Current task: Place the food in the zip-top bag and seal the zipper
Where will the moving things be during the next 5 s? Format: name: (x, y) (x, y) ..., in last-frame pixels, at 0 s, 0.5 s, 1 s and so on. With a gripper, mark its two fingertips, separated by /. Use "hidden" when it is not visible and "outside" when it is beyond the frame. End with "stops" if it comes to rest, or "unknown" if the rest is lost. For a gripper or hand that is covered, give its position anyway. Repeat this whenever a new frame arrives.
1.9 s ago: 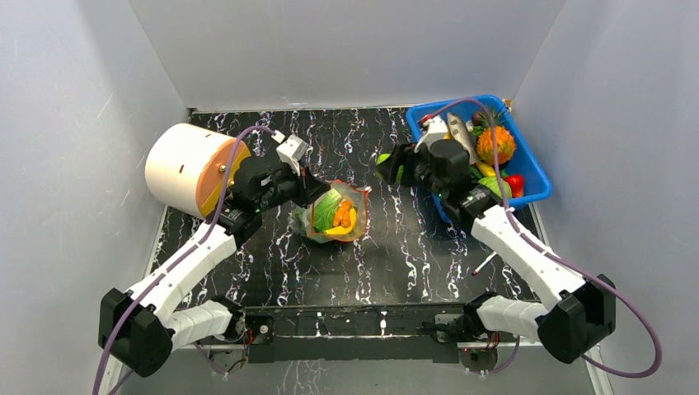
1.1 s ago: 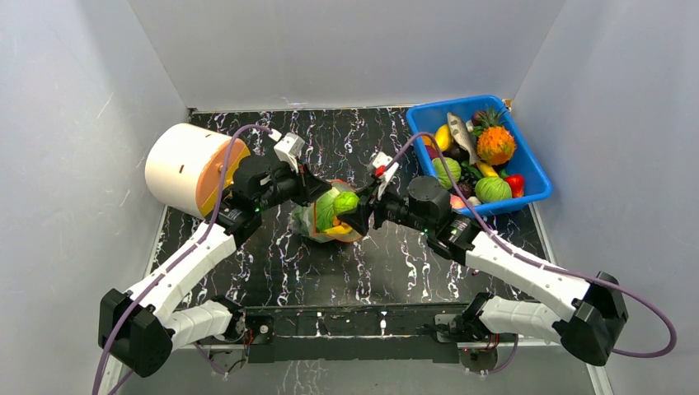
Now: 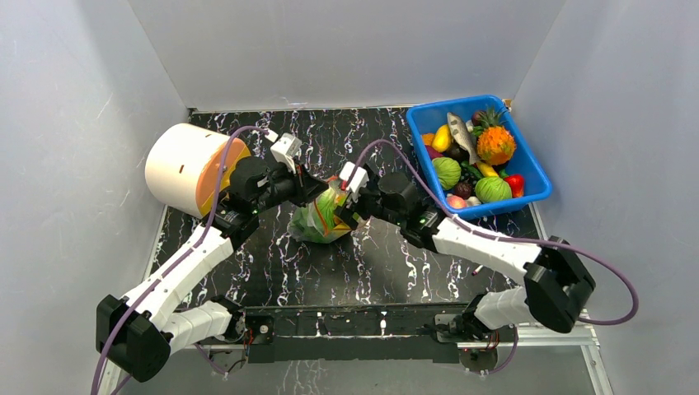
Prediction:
green apple: (344, 210) (346, 213) (348, 217) (341, 212) (333, 207) (340, 212) (345, 220) (347, 225) stops
yellow banana: (340, 226) (340, 226) (341, 227) (341, 227) (341, 226) (343, 229) (342, 235) (342, 239) stops
robot's left gripper: (328, 185)/(328, 185) (326, 185)/(326, 185) (325, 185)/(325, 185) (317, 182)/(317, 182) (315, 187)/(315, 187) (324, 188)/(324, 188) (328, 194)/(328, 194) (330, 201)/(330, 201) stops
robot's right gripper: (333, 209)/(347, 183) (341, 184)/(359, 169) (358, 200)/(367, 194) (345, 187)/(345, 187) (346, 181)/(346, 181) (358, 182)/(365, 180) (400, 145)/(414, 143) (439, 147)/(452, 147) (446, 136)/(463, 133) (451, 136)/(465, 131) (459, 134)/(464, 132)

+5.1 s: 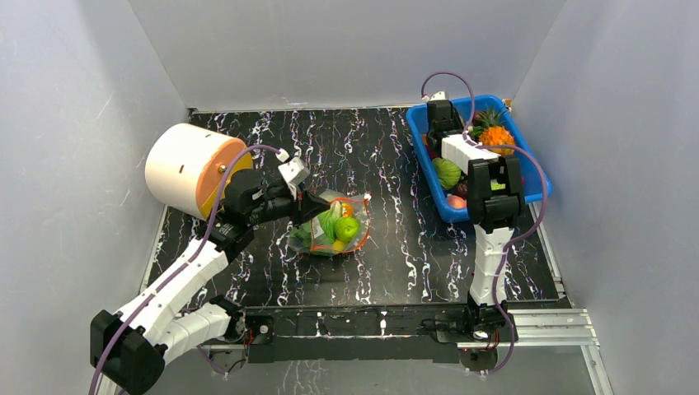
clear zip-top bag with orange zipper: (331, 223) (331, 223) (331, 223) (331, 223) (331, 223) (331, 223) (331, 223) (330, 224) (334, 220) (340, 205) (341, 199)
green apple: (347, 228) (347, 228) (348, 229) (348, 229) (349, 229) (349, 229) (349, 229) (348, 231) (351, 229) (360, 215) (363, 207)
grey toy fish: hidden hidden (444, 117) (420, 161) (409, 196) (383, 220) (367, 231) (363, 226) (357, 217) (353, 203) (351, 196)
green lettuce: (318, 226) (318, 226) (318, 226) (318, 227) (318, 228) (318, 228) (318, 228) (317, 229) (318, 225) (322, 205) (325, 197)
yellow banana: (340, 242) (340, 242) (340, 243) (340, 243) (341, 244) (341, 244) (341, 245) (340, 245) (342, 243) (349, 227) (350, 220)
robot's left gripper: (330, 205)/(330, 205) (330, 206)/(330, 206) (331, 203)/(331, 203) (330, 197)/(330, 197) (331, 196)/(331, 196) (331, 195)/(331, 195) (334, 198)/(334, 198) (340, 203)/(340, 203) (343, 200)/(343, 200) stops
robot's right gripper: (459, 134)/(464, 132) (456, 123)/(462, 121) (440, 126)/(446, 126) (410, 164)/(416, 164) (400, 197)/(404, 197) (367, 227)/(371, 227) (362, 233)/(366, 234) (356, 224)/(360, 226) (349, 207)/(353, 210) (350, 193)/(353, 197) (347, 187)/(350, 191)

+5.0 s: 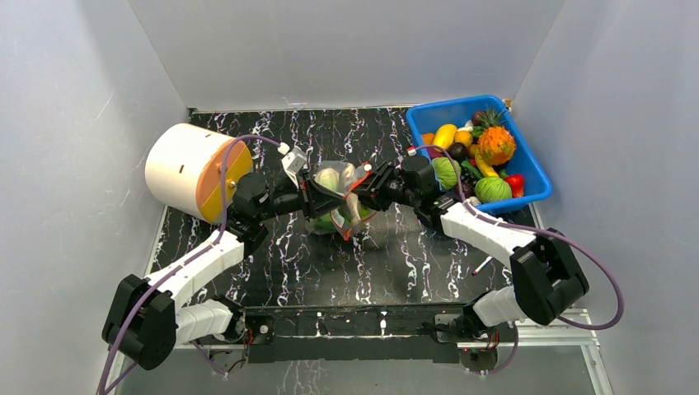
clear zip-top bag with orange zipper: (341, 200) (343, 193) (344, 195) (340, 229) (340, 232) (339, 232) (341, 223) (347, 206) (343, 203) (339, 200) (336, 197)
green apple: (363, 207) (364, 203) (363, 204) (361, 226) (360, 228) (359, 228) (359, 219) (359, 200) (357, 195) (355, 190) (353, 186)
grey toy fish: (351, 196) (352, 191) (353, 192) (347, 221) (346, 223) (346, 222) (346, 213) (348, 194) (347, 193) (343, 188) (338, 181)
green lettuce: (324, 197) (328, 190) (329, 194) (327, 239) (326, 244) (325, 243) (328, 236) (336, 222) (332, 221) (329, 218) (327, 212)
yellow banana: (349, 220) (351, 215) (352, 218) (354, 247) (353, 250) (353, 250) (357, 240) (364, 222) (361, 218) (357, 214) (353, 211)
robot's left gripper: (347, 201)/(347, 201) (347, 200)/(347, 200) (347, 197)/(347, 197) (346, 199)/(346, 199) (343, 197)/(343, 197) (341, 198)/(341, 198) (337, 177)/(337, 177) (340, 164)/(340, 164) (346, 165)/(346, 165) (340, 165)/(340, 165) (340, 155)/(340, 155)
robot's right gripper: (347, 189)/(350, 194) (349, 181)/(351, 185) (351, 179)/(353, 183) (356, 171)/(365, 178) (363, 193)/(373, 193) (370, 212)/(377, 212) (366, 186)/(366, 186) (368, 180)/(368, 180) (370, 169)/(370, 169) (364, 165)/(364, 165) (357, 172)/(357, 172)

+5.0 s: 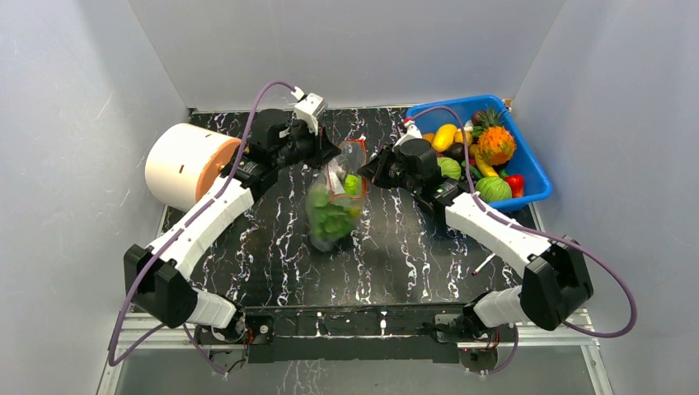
clear zip-top bag with orange zipper: (335, 197) (343, 190) (344, 189) (345, 189) (338, 196) (333, 201) (334, 195) (344, 183) (345, 170) (335, 169) (339, 189)
green apple: (353, 185) (353, 196) (353, 196) (352, 195) (350, 201) (348, 205) (348, 195) (358, 182) (360, 172) (348, 172) (350, 197)
grey toy fish: (337, 181) (351, 183) (352, 183) (351, 184) (347, 192) (343, 196) (340, 186) (348, 170) (350, 158) (339, 159) (345, 183)
green lettuce: (327, 213) (330, 200) (332, 197) (334, 194) (329, 202) (324, 208) (322, 208) (331, 203) (330, 189) (317, 184) (323, 198)
yellow banana: (353, 211) (350, 212) (349, 211) (348, 210) (344, 215) (341, 218) (343, 212) (355, 203) (354, 191) (338, 188) (337, 209)
robot's left gripper: (340, 150)/(340, 150) (336, 178)/(342, 181) (322, 196)/(334, 203) (331, 202)/(331, 202) (334, 196)/(334, 196) (330, 204)/(330, 204) (329, 205)/(329, 205) (325, 198)/(325, 198) (334, 169)/(334, 169) (328, 156)/(328, 156) (327, 187)/(327, 187)
robot's right gripper: (358, 170)/(358, 170) (359, 188)/(359, 188) (358, 186)/(358, 186) (360, 189)/(360, 189) (365, 191)/(367, 191) (361, 169)/(377, 167) (365, 188)/(380, 188) (365, 154)/(365, 154) (391, 122)/(391, 122) (377, 131)/(377, 131) (372, 154)/(381, 155)

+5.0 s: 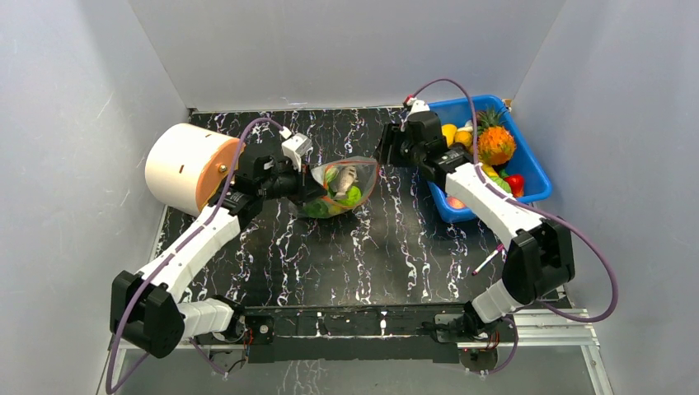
dark purple plum: (458, 151) hidden hidden hidden hidden hidden hidden (451, 142) (408, 165) (368, 185) (351, 188)
robot's left gripper: (327, 192)/(327, 192) (329, 201)/(329, 201) (328, 206)/(328, 206) (327, 206)/(327, 206) (327, 206)/(327, 206) (327, 206)/(327, 206) (326, 207)/(326, 207) (326, 203)/(326, 203) (327, 197)/(327, 197) stops
robot's right gripper: (375, 153)/(391, 154) (422, 132)/(439, 134) (449, 139)/(463, 141) (453, 142)/(471, 146) (449, 144)/(469, 148) (451, 147)/(467, 150) (453, 136)/(469, 141) (444, 136)/(461, 140) (386, 161)/(402, 162) (354, 184)/(367, 186) (337, 187)/(351, 189)

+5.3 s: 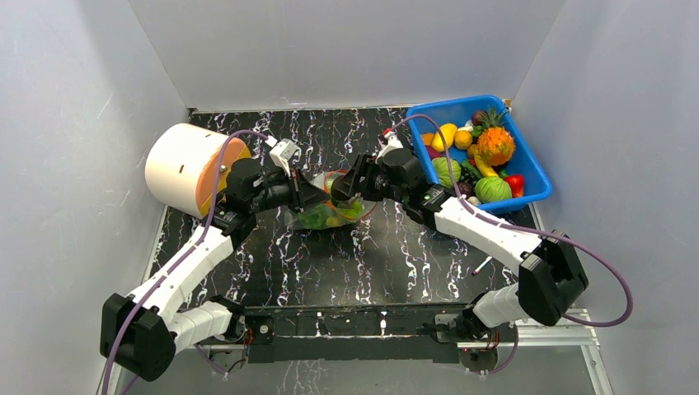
clear zip-top bag with orange zipper: (331, 202) (330, 204) (330, 206) (327, 210) (324, 214) (328, 215) (334, 215) (339, 219) (342, 224) (343, 227) (342, 230)
green apple: (349, 211) (348, 214) (347, 217) (343, 223) (339, 228) (340, 232) (339, 234) (337, 237) (341, 240) stops
grey toy fish: (346, 196) (346, 199) (345, 202) (343, 207) (341, 212) (341, 215) (345, 218) (352, 224) (355, 227) stops
dark purple plum: (342, 189) (336, 189) (331, 190) (328, 194) (325, 198) (326, 202) (329, 204) (334, 205) (338, 208) stops
green lettuce: (317, 208) (315, 211) (313, 214) (311, 217) (308, 219) (315, 219) (323, 219) (327, 224) (330, 227) stops
yellow banana: (333, 220) (331, 223) (329, 226) (324, 230) (320, 234) (322, 239) (324, 242) (322, 243) (324, 246) stops
robot's left gripper: (330, 196)/(330, 196) (330, 197)/(330, 197) (324, 203)/(324, 203) (317, 209)/(317, 209) (316, 209)/(316, 209) (296, 187)/(305, 192) (314, 180)/(324, 204) (341, 189)/(345, 213) (357, 193)/(357, 223) (361, 197)/(360, 226) (364, 192)/(362, 222)
robot's right gripper: (335, 186)/(350, 188) (345, 191)/(365, 186) (374, 202)/(380, 192) (374, 217)/(377, 199) (368, 210)/(368, 207) (364, 203)/(364, 202) (354, 205)/(355, 204) (359, 211)/(359, 211) stops

